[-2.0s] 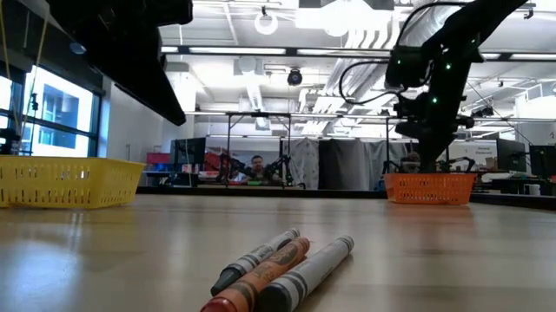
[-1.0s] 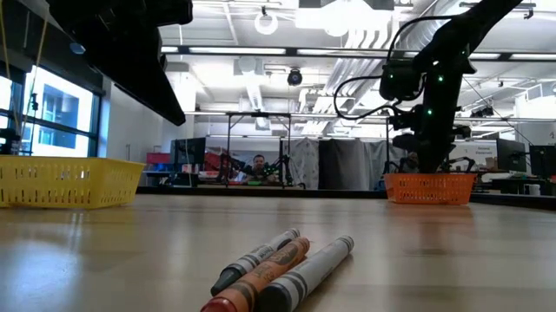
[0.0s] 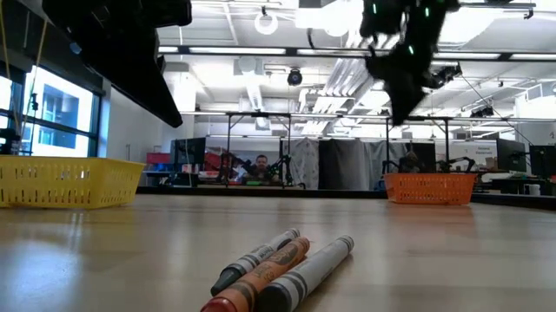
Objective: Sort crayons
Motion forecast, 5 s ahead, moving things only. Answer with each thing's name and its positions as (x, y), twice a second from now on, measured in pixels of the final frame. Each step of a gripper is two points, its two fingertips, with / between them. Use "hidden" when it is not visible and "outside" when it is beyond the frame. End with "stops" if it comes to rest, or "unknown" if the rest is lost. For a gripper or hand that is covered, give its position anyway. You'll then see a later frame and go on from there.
gray crayon: (308, 272) (308, 272) (308, 272) (308, 272) (308, 272) (310, 273) (295, 263) (312, 197) (367, 72) (392, 54) (406, 105)
orange crayon: (258, 277) (258, 277) (258, 277) (258, 277) (258, 277) (256, 277) (207, 255) (165, 231) (152, 218) (142, 212) (138, 209)
black crayon: (255, 259) (255, 259) (255, 259) (255, 259) (255, 259) (248, 259) (204, 244) (164, 227) (152, 218) (129, 208) (128, 208)
robot's left gripper: (179, 123)/(177, 121) (176, 125)/(173, 122) (131, 142)/(121, 139) (115, 138)/(103, 134) (109, 136)/(97, 131) (110, 136)/(97, 131) (113, 135)/(102, 131) (115, 135)/(104, 131) (128, 130)/(118, 126) (140, 125)/(133, 122) (163, 124)/(159, 123)
robot's right gripper: (396, 127)/(400, 127) (369, 77)/(365, 84) (344, 177)/(335, 181) (401, 189)/(361, 189) (344, 187)/(315, 180) (351, 258)/(319, 243) (347, 277)/(327, 268) (367, 259)/(366, 259) (384, 71)/(384, 72) (407, 46)/(407, 46) (406, 110)/(406, 110)

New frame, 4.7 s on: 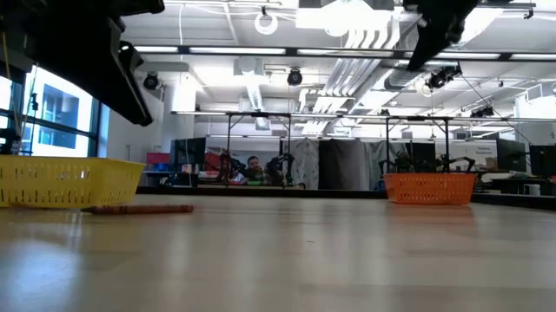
gray crayon: (401, 68) (408, 130) (419, 150) hidden hidden hidden hidden hidden hidden hidden hidden
robot's left gripper: (148, 122)/(141, 120) (169, 126)/(167, 125) (180, 129)/(180, 128) (182, 129)/(183, 128) (182, 129)/(183, 128) (182, 129)/(183, 128) (159, 142)/(157, 142) (171, 178)/(170, 183) (186, 194)/(183, 199) (186, 200)/(183, 203) (178, 221)/(174, 225)
robot's right gripper: (410, 69)/(410, 69) (412, 130)/(412, 130) (427, 150)/(427, 150) (433, 158)/(433, 158) (431, 158)/(432, 158) (429, 159)/(434, 159) (404, 139)/(411, 141) (380, 73)/(383, 82) (385, 53)/(386, 65) stops

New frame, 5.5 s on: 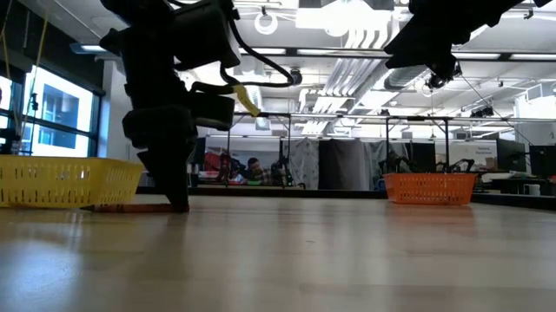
orange crayon: (137, 208) (152, 200) (217, 155) (202, 66) (122, 53) (103, 93) (84, 133) (83, 134) (78, 139) hidden hidden
robot's left gripper: (173, 223)/(173, 224) (201, 203)/(201, 203) (254, 147)/(254, 147) (241, 52)/(241, 52) (153, 36)/(154, 36) (118, 97)/(119, 97) (111, 112)/(111, 112) (110, 114)/(110, 114) (104, 119)/(106, 118) (108, 118)/(114, 116) (142, 91)/(142, 80)

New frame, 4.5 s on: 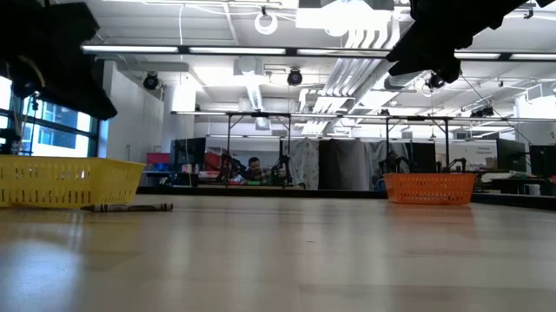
black crayon: (127, 208) (127, 208) (127, 208) (127, 208) (127, 208) (127, 208) (136, 196) (225, 107) hidden hidden hidden
yellow basket: (68, 182) (68, 182) (68, 182) (61, 181) (56, 182) stops
robot's left gripper: (108, 118)/(114, 116) (142, 91)/(142, 80) (152, 157)/(153, 153) (146, 198)/(146, 199) (144, 208)/(144, 210) (145, 209)/(144, 210) (144, 208)/(144, 208) (226, 129)/(226, 129) outside outside outside
robot's right gripper: (388, 61)/(390, 72) (388, 61)/(390, 72) (388, 62)/(390, 73) (389, 64)/(391, 75) (390, 65)/(392, 76) (390, 65)/(392, 76) (390, 65)/(392, 76) (394, 64)/(395, 76) (400, 38)/(400, 50) outside outside

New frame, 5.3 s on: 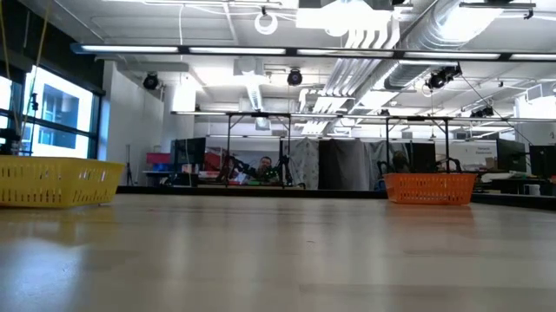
black crayon: hidden hidden hidden (428, 57) (438, 122) (425, 142) (420, 152) hidden hidden hidden hidden
robot's right gripper: outside outside outside (444, 92)/(444, 92) (431, 142)/(431, 143) (425, 167)/(425, 167) (424, 171)/(424, 171) (431, 184)/(432, 184) (430, 175)/(438, 174) (400, 110)/(404, 117) (401, 93)/(400, 102)

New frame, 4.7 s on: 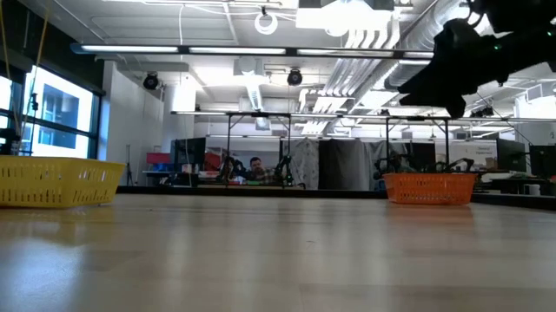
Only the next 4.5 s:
robot's right gripper: (398, 92)/(399, 101) (405, 93)/(403, 103) (411, 97)/(407, 104) (417, 93)/(411, 100) (422, 94)/(416, 102) (429, 113)/(423, 119) (439, 83)/(432, 92) (444, 62)/(436, 74) (443, 65)/(435, 76) (443, 67)/(435, 78)

